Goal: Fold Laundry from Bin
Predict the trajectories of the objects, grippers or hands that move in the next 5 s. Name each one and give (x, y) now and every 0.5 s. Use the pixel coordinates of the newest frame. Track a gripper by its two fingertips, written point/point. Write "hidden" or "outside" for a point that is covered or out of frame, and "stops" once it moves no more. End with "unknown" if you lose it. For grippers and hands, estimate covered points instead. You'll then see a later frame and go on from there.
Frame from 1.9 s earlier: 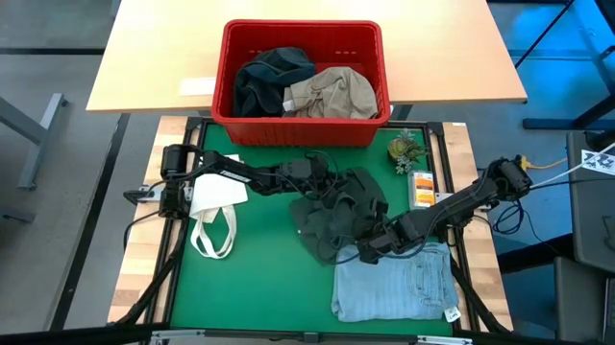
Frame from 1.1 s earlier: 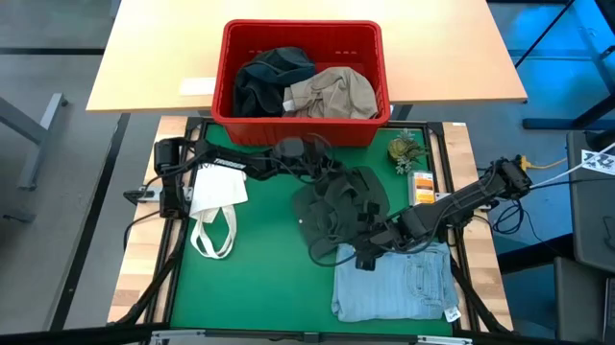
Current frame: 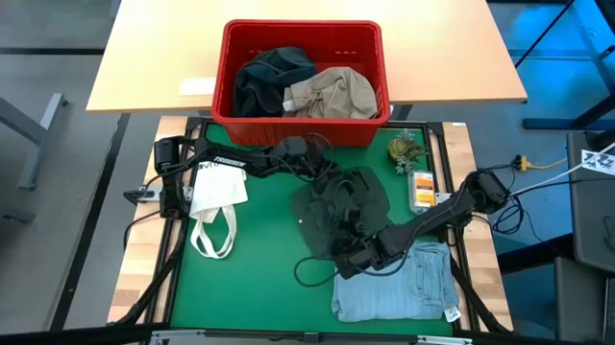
dark green shorts: (338, 210) (338, 210) (338, 210) (339, 210) (342, 210) (342, 211) (341, 211) (340, 211) (337, 211) (326, 213) (313, 215)
left gripper: (333, 178)/(330, 184) (335, 176)/(328, 186) (329, 171)/(321, 185) (317, 179)/(309, 195) (322, 198)/(317, 214) (324, 206)/(318, 222) (323, 212)/(318, 226) (325, 221)/(321, 232) (322, 229)/(321, 233) (311, 229)/(310, 233) (299, 230)/(298, 234)
right gripper: (326, 236)/(332, 247) (328, 235)/(331, 241) (329, 235)/(332, 240) (341, 229)/(343, 234) (355, 222)/(357, 227) (359, 222)/(361, 227) (358, 222)/(360, 227) (356, 221)/(358, 225) (347, 223)/(349, 228) (340, 224)/(342, 228) (333, 223)/(335, 228)

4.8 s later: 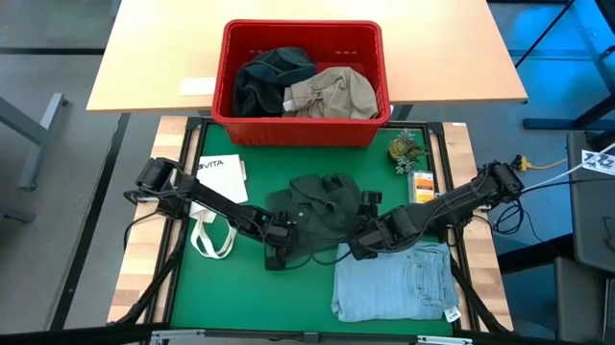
left gripper: (300, 230)/(299, 234) (298, 231)/(297, 234) (297, 231)/(296, 235) (297, 231)/(296, 235) (298, 228)/(295, 237) (296, 224)/(291, 238) (288, 218)/(283, 232) (274, 211)/(270, 226) (270, 208)/(266, 222) (272, 208)/(268, 221) (281, 212)/(276, 222)
right gripper: (337, 221)/(339, 226) (328, 226)/(330, 230) (322, 224)/(324, 231) (325, 215)/(328, 227) (331, 213)/(334, 228) (329, 212)/(331, 228) (319, 205)/(322, 220) (300, 197)/(302, 212) (294, 189)/(296, 204) (301, 185)/(302, 196) (308, 184)/(309, 192)

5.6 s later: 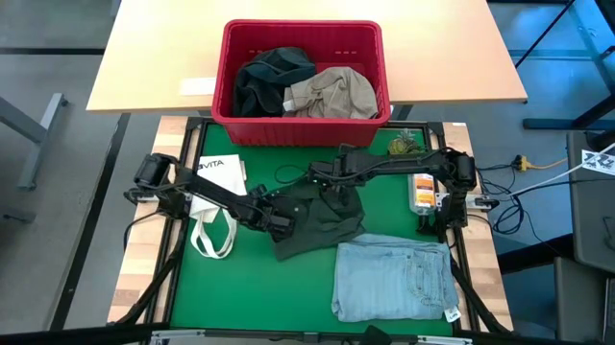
left gripper: (298, 220)/(295, 225) (298, 220)/(295, 225) (298, 220)/(295, 225) (296, 216)/(293, 221) (285, 210)/(282, 216) (271, 204)/(269, 210) (266, 205)/(264, 211) stops
right gripper: (313, 184)/(314, 189) (315, 182)/(316, 187) (317, 176)/(318, 181) (316, 166)/(316, 174) (304, 172)/(305, 181) (289, 181)/(290, 191) (285, 185)/(286, 194) (283, 188)/(284, 196) (287, 187)/(288, 193) (289, 188)/(290, 193) (292, 187)/(293, 192)

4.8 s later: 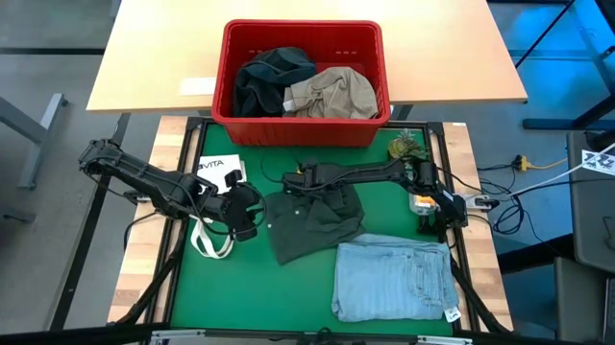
left gripper: (263, 208)/(261, 214) (269, 211)/(267, 216) (277, 214)/(275, 219) (291, 217)/(289, 222) stops
right gripper: (290, 188)/(291, 193) (294, 187)/(295, 192) (297, 186)/(298, 191) (298, 186)/(299, 191) (301, 184)/(302, 189) (299, 176)/(300, 183) (301, 179)/(302, 186) (305, 185)/(306, 191) (309, 197)/(310, 203) (312, 209)/(314, 215) (313, 226)/(315, 231)

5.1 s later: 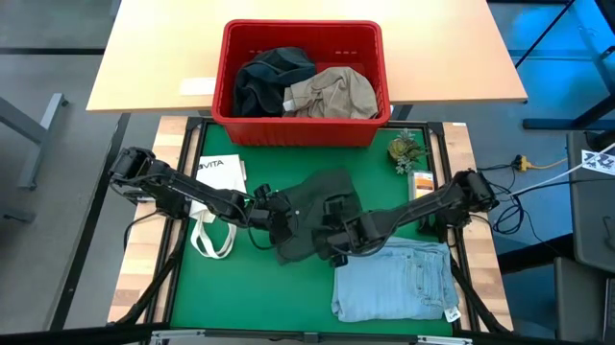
left gripper: (295, 217)/(293, 221) (295, 217)/(293, 221) (295, 217)/(293, 221) (295, 217)/(293, 221) (295, 217)/(293, 221) (295, 217)/(293, 221) (295, 217)/(293, 221) (297, 215)/(295, 219) (303, 207)/(301, 212) stops
right gripper: (313, 229)/(315, 235) (314, 227)/(316, 232) (313, 225)/(315, 230) (320, 217)/(322, 221) (329, 206)/(331, 211) (328, 209)/(330, 214) (330, 208)/(332, 213) (334, 208)/(336, 214) (333, 209)/(335, 216) (337, 223)/(342, 233) (339, 230)/(345, 243)

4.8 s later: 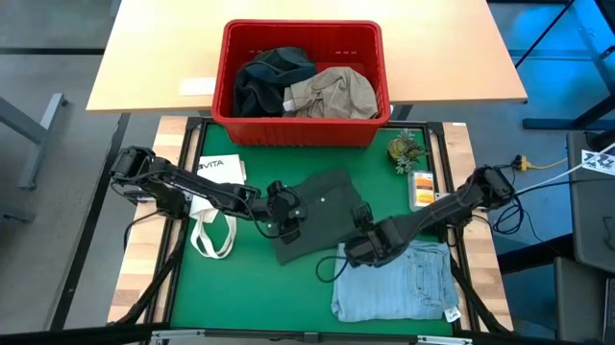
dark green shorts: (314, 217) (314, 217) (314, 217) (314, 216) (313, 216) (312, 215) (313, 214) (320, 209) (334, 201) (351, 205) (364, 210)
left gripper: (303, 209)/(301, 214) (303, 209)/(301, 214) (303, 211)/(300, 216) (300, 221)/(296, 231) (293, 239)/(288, 251) (291, 246)/(288, 255) (291, 248)/(290, 252) (301, 237)/(300, 241) (311, 226)/(310, 229) (321, 224)/(320, 228) (329, 224)/(328, 228)
right gripper: (339, 231)/(346, 243) (338, 230)/(345, 243) (339, 230)/(346, 243) (339, 230)/(344, 242) (336, 225)/(339, 232) (337, 223)/(338, 228) (341, 222)/(343, 227) (353, 217)/(355, 221) (369, 210)/(371, 215) (385, 214)/(387, 219) (398, 219)/(400, 224)

